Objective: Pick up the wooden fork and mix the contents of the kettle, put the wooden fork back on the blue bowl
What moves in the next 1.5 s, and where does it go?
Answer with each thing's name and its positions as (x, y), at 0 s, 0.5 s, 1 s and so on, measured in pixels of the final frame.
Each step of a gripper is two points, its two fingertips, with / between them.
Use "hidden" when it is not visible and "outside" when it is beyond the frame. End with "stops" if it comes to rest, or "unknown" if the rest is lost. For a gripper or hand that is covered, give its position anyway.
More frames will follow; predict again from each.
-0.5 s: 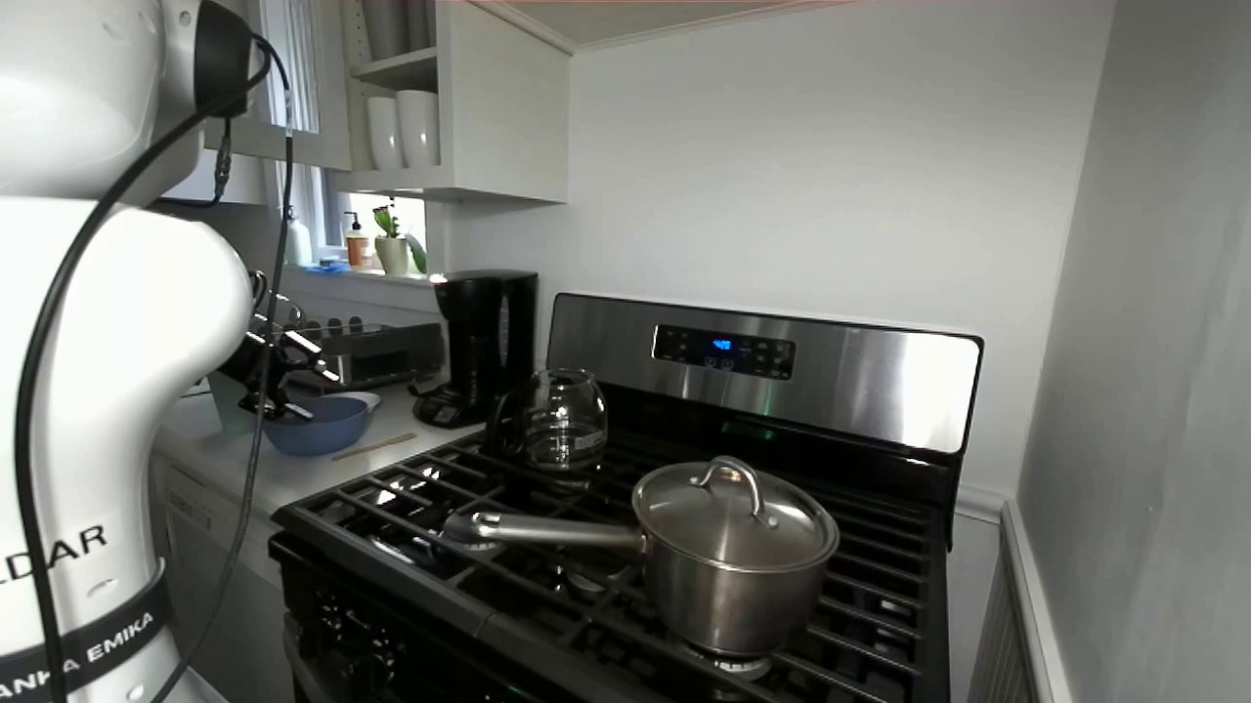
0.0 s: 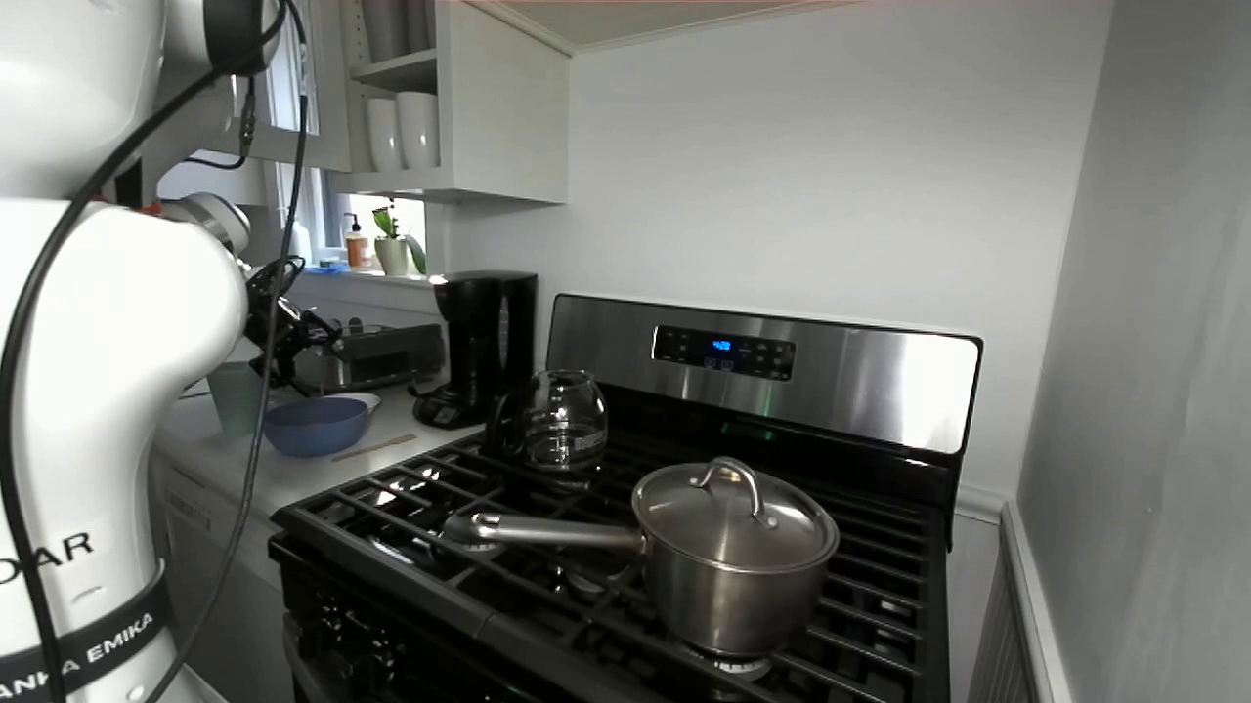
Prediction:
gripper: (348, 360)/(314, 391) (357, 358)/(313, 370) (324, 361)/(279, 355) (282, 278)/(232, 273)

